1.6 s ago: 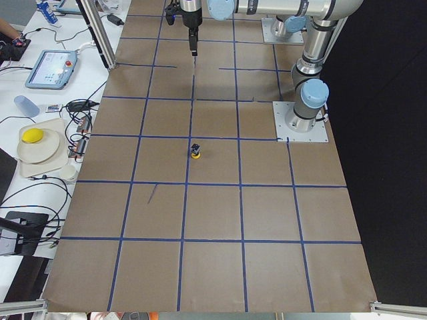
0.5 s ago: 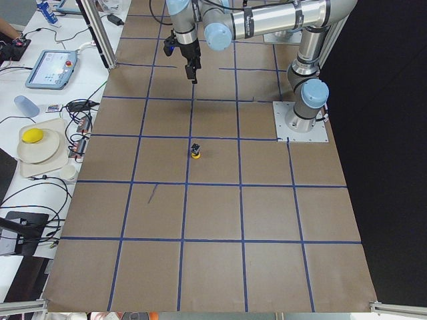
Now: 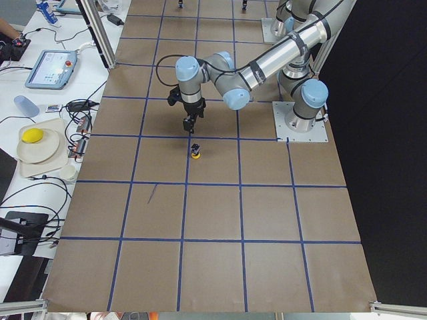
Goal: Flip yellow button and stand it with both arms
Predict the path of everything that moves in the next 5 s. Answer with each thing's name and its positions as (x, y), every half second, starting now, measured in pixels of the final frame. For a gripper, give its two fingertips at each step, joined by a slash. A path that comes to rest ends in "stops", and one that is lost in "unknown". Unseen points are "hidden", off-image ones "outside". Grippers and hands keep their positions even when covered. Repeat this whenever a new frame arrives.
yellow push button with black body: (195, 151) (195, 151) (195, 151) (195, 151) (195, 151) (194, 151) (194, 148) (193, 137) hidden hidden hidden
robot's left gripper: (193, 132)/(202, 117) (190, 149)/(203, 137) (190, 152)/(203, 140) (189, 153)/(202, 141) (189, 157)/(201, 145) (191, 156)/(200, 148) (190, 152)/(196, 146) (192, 130)/(198, 125) (199, 88)/(204, 82) (201, 51)/(204, 42) (198, 18)/(198, 8)
robot's right gripper: outside outside outside outside outside outside outside outside outside outside (203, 1)/(209, 3)

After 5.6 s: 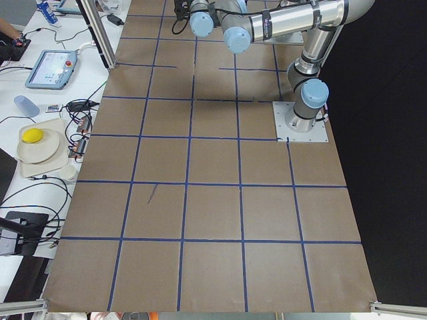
robot's left gripper: outside outside outside outside outside outside outside (200, 1)/outside (199, 14)/outside (198, 37)/(193, 17) (192, 61)/(189, 42)
robot's right gripper: outside outside outside outside outside outside outside outside outside (200, 2)/(200, 6) (211, 17)/(207, 17)

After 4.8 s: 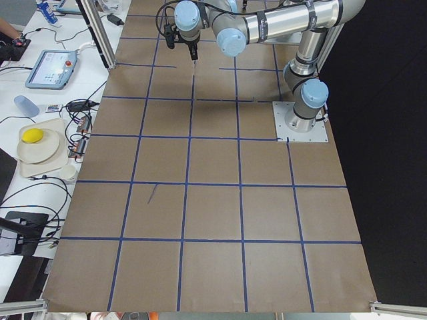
robot's left gripper: (195, 54)/(192, 34) (188, 68)/(189, 51) (187, 67)/(191, 54) (189, 66)/(193, 53) (193, 61)/(194, 46) stops
robot's right gripper: (206, 12)/(204, 14) (214, 17)/(209, 17) (214, 7)/(208, 7) outside/(213, 1) outside outside outside/(216, 0) outside outside outside outside

